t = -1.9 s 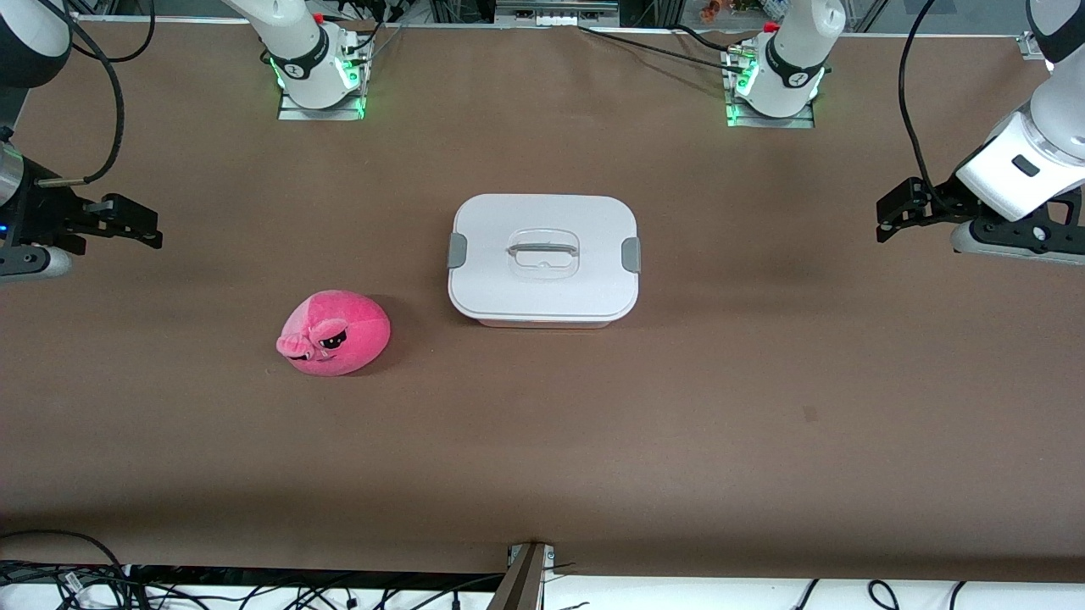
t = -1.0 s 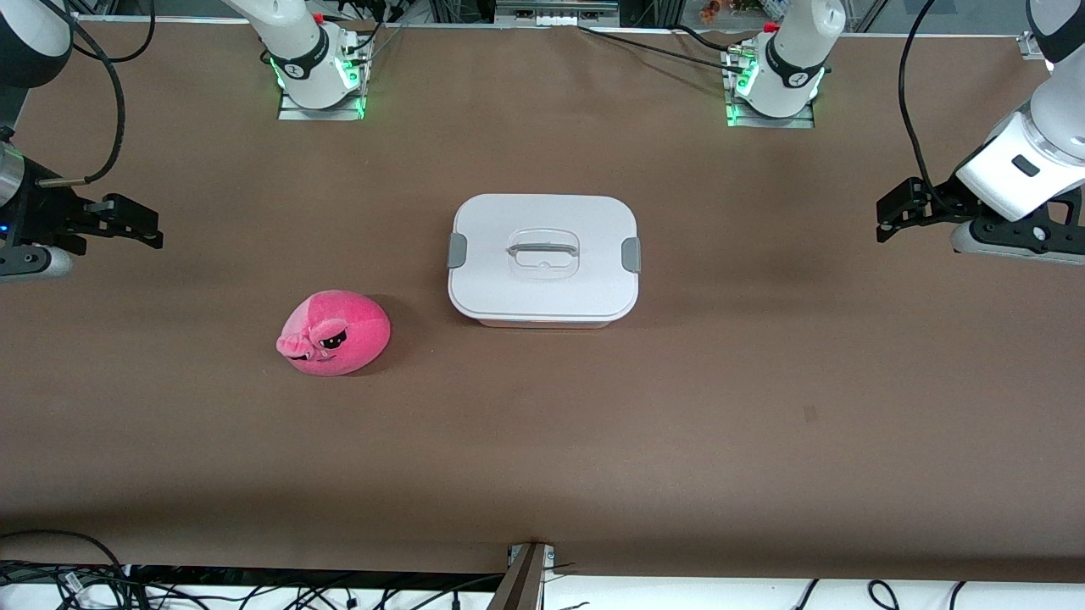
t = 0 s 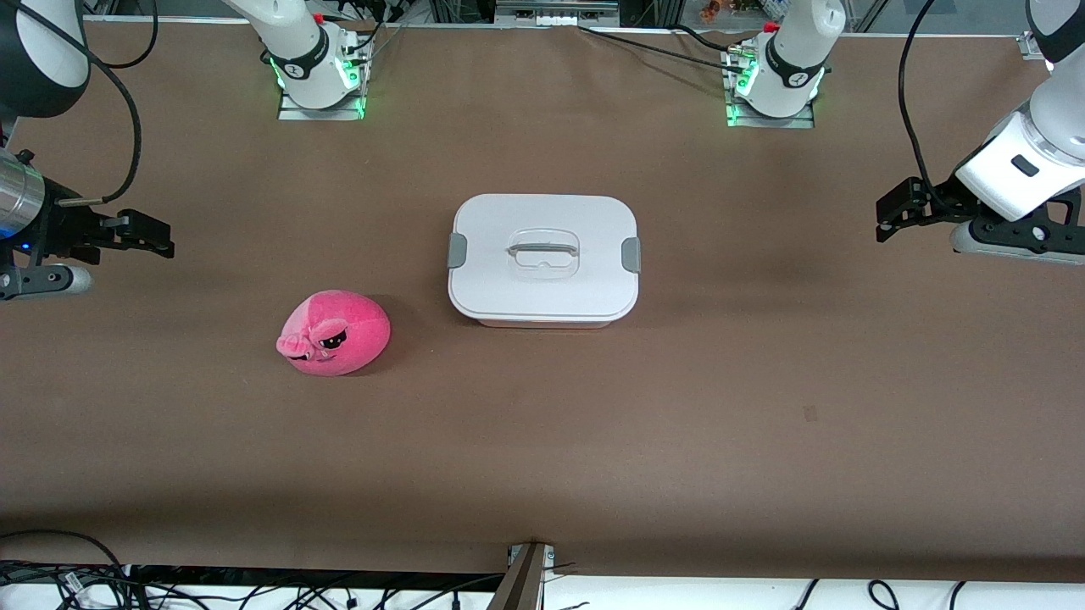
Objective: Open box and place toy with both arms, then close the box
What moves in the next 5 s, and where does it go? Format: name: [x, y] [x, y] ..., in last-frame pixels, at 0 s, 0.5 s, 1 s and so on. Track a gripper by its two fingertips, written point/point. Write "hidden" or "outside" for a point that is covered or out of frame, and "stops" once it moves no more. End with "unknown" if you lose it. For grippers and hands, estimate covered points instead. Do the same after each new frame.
robot's left gripper: [880, 236]/[951, 245] [880, 236]/[950, 244] [880, 235]/[950, 244] [879, 235]/[950, 244] [867, 232]/[936, 242] [865, 228]/[934, 238] [844, 209]/[913, 223] [790, 199]/[856, 219] [642, 172]/[688, 212] [563, 194]/[583, 242] [549, 225]/[553, 271]
robot's right gripper: [100, 257]/[169, 252] [103, 259]/[171, 253] [104, 260]/[172, 254] [106, 260]/[173, 254] [109, 262]/[177, 256] [120, 267]/[186, 261] [121, 267]/[187, 261] [121, 267]/[187, 261] [126, 265]/[191, 259] [179, 272]/[239, 262] [235, 297]/[288, 284]

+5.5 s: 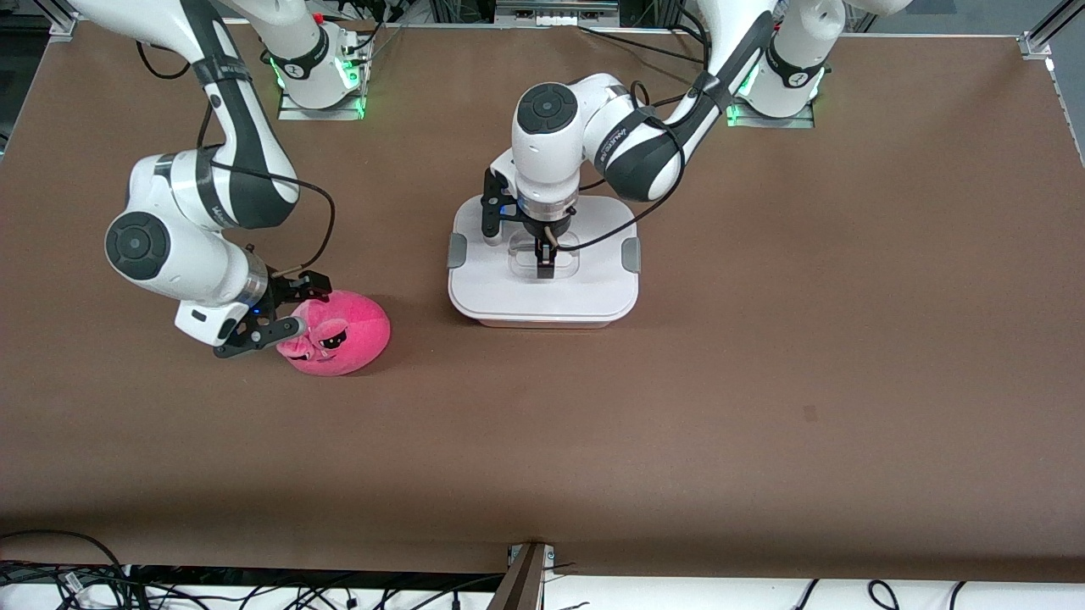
white box lid with grey handle: [544, 256] [543, 256] [546, 246] [606, 230] [727, 244] [817, 262] [849, 281] [856, 290] [857, 293] [814, 287] [655, 272]
pink plush toy: [334, 332] [336, 333] [336, 335] [349, 320] [384, 276] [436, 247] [463, 241] [493, 241] [553, 271] stops
robot's left gripper: [545, 240]/[545, 275] [545, 253]/[545, 256] [544, 244]/[544, 248] [594, 206]/[594, 209] [728, 219]/[729, 223] [828, 253]/[830, 257] [854, 283]/[856, 287] [857, 289]/[859, 293] [858, 292]/[861, 296] [818, 286]/[820, 290] [662, 267]/[662, 271]
robot's right gripper: [272, 313]/[321, 298] [290, 331]/[335, 314] [310, 333]/[326, 326] [311, 320]/[316, 318] [348, 265]/[353, 260] [436, 224]/[438, 218] [464, 225]/[465, 220] [499, 226]/[502, 216] [515, 240]/[542, 203] [394, 298]/[446, 263] [243, 318]/[305, 296]

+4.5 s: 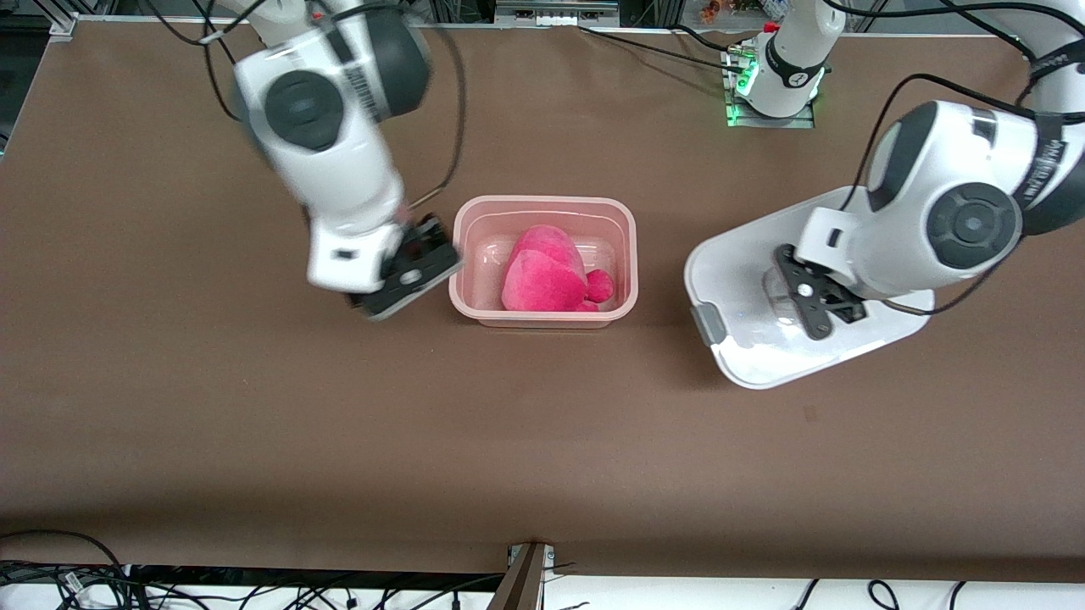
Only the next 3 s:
white box lid with grey handle: [810, 286] [644, 271] [549, 259] stops
robot's left gripper: [808, 284]/[810, 288] [648, 266]/[648, 270] [552, 254]/[552, 258] [544, 253]/[544, 256] [541, 248]/[541, 251] [549, 233]/[550, 250] [641, 204]/[676, 252]
robot's right gripper: [377, 302]/[431, 269] [232, 318]/[295, 298] [68, 286]/[143, 279] [65, 241]/[140, 236] [71, 230]/[143, 229] stops

